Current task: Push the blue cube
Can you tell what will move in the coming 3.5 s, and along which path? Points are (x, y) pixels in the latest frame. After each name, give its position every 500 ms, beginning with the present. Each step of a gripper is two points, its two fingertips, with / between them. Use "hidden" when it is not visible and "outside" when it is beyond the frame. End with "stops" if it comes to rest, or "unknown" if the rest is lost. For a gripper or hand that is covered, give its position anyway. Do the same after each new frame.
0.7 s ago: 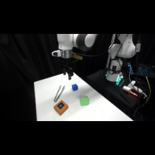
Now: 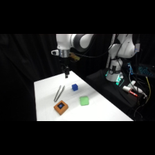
black robot gripper: (67, 78)/(65, 74) (68, 78)/(67, 76) (70, 79)/(70, 78) (72, 82)/(72, 81) (74, 85)/(74, 84) (75, 85)/(74, 85) (75, 82)/(74, 81) (74, 78)/(74, 77)

